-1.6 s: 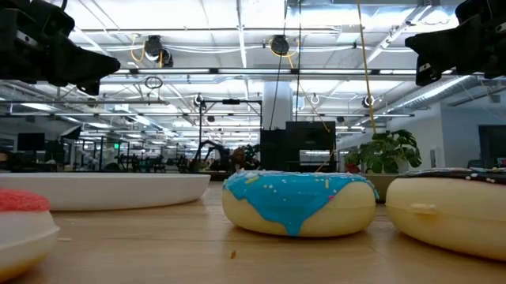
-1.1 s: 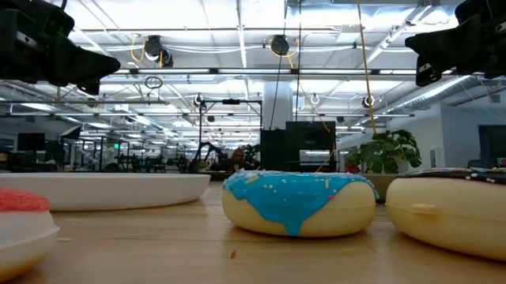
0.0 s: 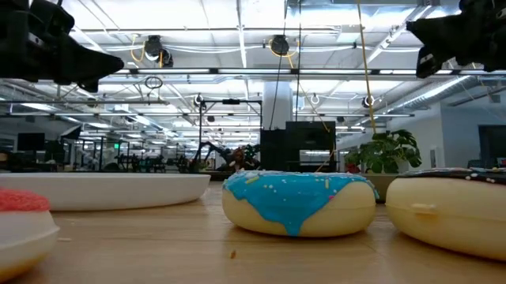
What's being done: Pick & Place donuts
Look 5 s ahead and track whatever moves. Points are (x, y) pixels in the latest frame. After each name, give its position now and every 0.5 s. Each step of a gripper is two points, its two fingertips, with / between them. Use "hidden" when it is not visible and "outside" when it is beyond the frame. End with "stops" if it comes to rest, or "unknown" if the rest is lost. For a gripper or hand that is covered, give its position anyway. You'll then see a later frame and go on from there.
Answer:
pink frosted donut: hidden hidden hidden hidden hidden hidden hidden hidden hidden (490, 14) (466, 0)
robot's left gripper: (126, 62)/(124, 61) (129, 61)/(128, 59) (130, 58)/(131, 56) (130, 50)/(130, 48) (131, 60)/(131, 59) (131, 60)/(131, 59) stops
robot's right gripper: (418, 34)/(418, 34) outside outside outside outside outside outside outside outside (494, 28)/(492, 30) outside

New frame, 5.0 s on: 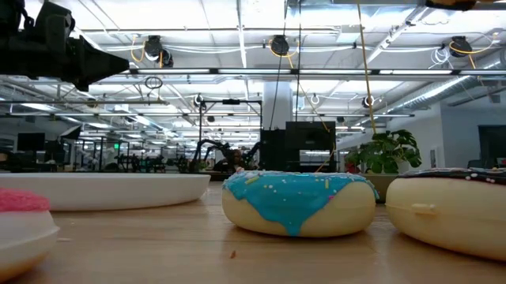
pink frosted donut: (466, 0) (463, 0) (421, 24) (378, 48) (335, 73) (340, 112) (345, 128) (350, 145) (357, 160) (364, 169) (363, 171)
robot's right gripper: outside outside outside (409, 36)/(409, 37) (327, 90)/(327, 91) (341, 127)/(341, 127) (340, 148)/(340, 148) (343, 149)/(343, 150) (356, 176)/(356, 176) (359, 184)/(359, 184) (363, 187)/(363, 187)

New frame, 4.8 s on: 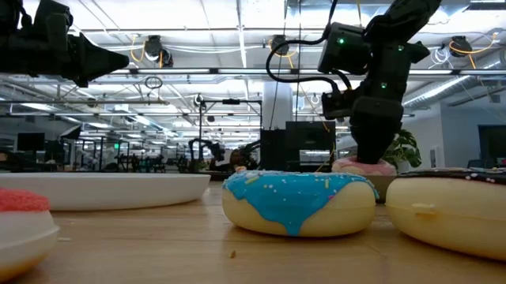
pink frosted donut: (364, 170) (363, 173) (362, 173) (361, 164) (358, 181) stops
robot's right gripper: (361, 185)/(362, 185) (366, 196)/(366, 196) (363, 189)/(364, 189) (359, 173)/(358, 172) (360, 156)/(358, 158) (389, 112)/(388, 113) (388, 82)/(387, 82) (371, 17)/(371, 17) outside (362, 4)/(362, 4) (384, 42)/(384, 42)

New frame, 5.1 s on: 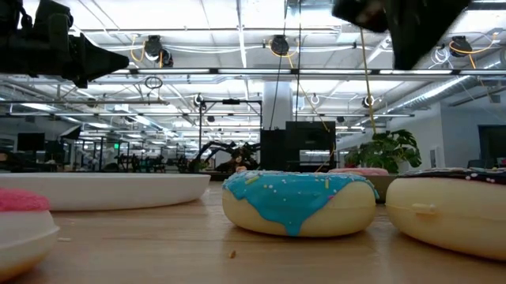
robot's right gripper: (411, 78)/(411, 78) (429, 93)/(426, 95) (481, 125)/(411, 141) (485, 196)/(408, 193) (484, 245)/(414, 230) (481, 251)/(441, 243) (468, 82)/(464, 85) outside outside outside outside

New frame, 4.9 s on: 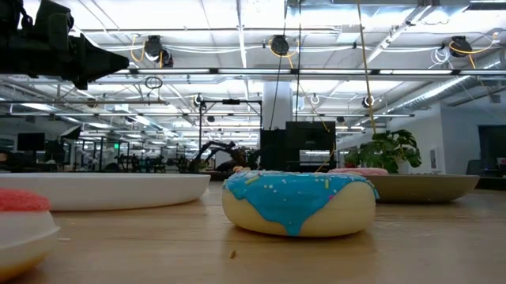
chocolate frosted donut with sprinkles: hidden (417, 17) (424, 105) (423, 147) (427, 166) (427, 175) (430, 177) stops
robot's right gripper: outside (407, 38)/(406, 38) (417, 113)/(417, 113) (423, 160)/(423, 160) (414, 169)/(414, 169) (422, 184)/(421, 185) (429, 182)/(425, 188) (430, 155)/(423, 164) (401, 77)/(394, 92) (383, 99)/(381, 100) (362, 99)/(362, 100)

